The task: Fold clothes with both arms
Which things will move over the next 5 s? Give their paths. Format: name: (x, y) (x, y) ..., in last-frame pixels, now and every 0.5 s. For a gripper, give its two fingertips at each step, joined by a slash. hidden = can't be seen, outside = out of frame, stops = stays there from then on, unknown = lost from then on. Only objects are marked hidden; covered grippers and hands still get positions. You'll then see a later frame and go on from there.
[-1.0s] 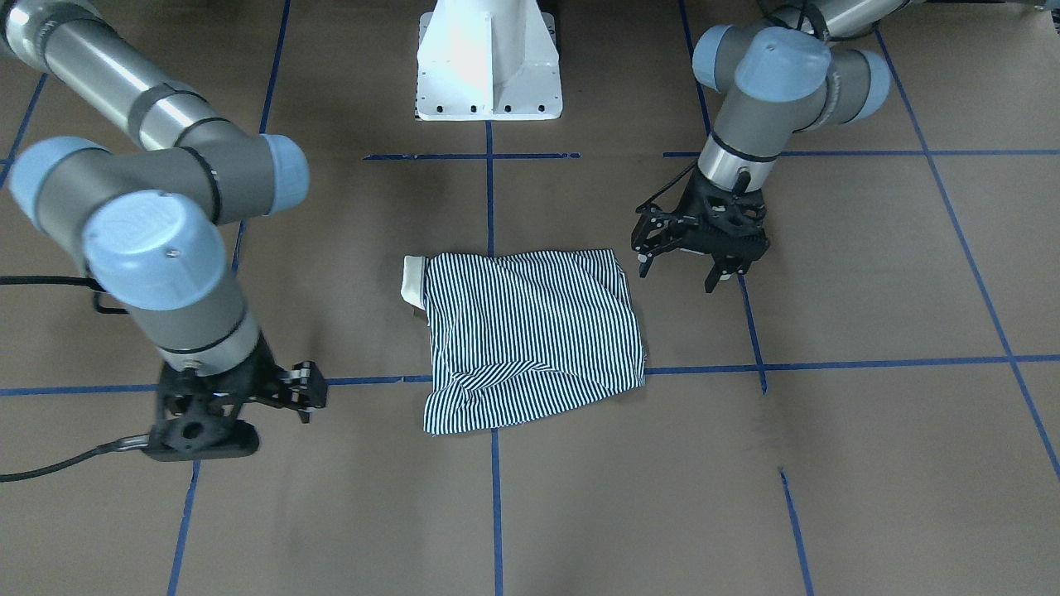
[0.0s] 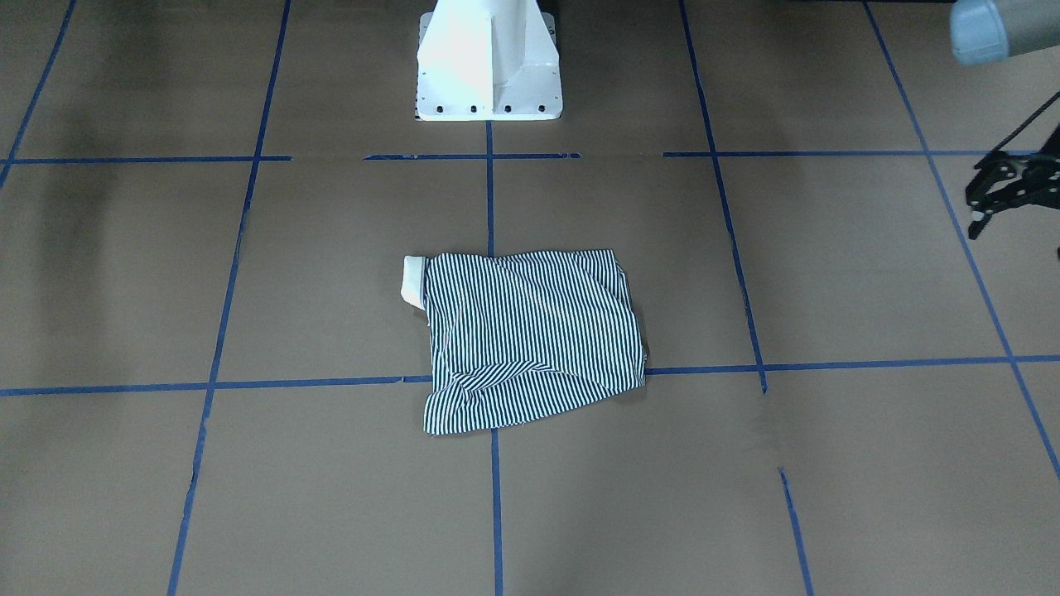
robot's left gripper: outside/(984, 236) outside outside outside outside outside outside outside outside outside outside

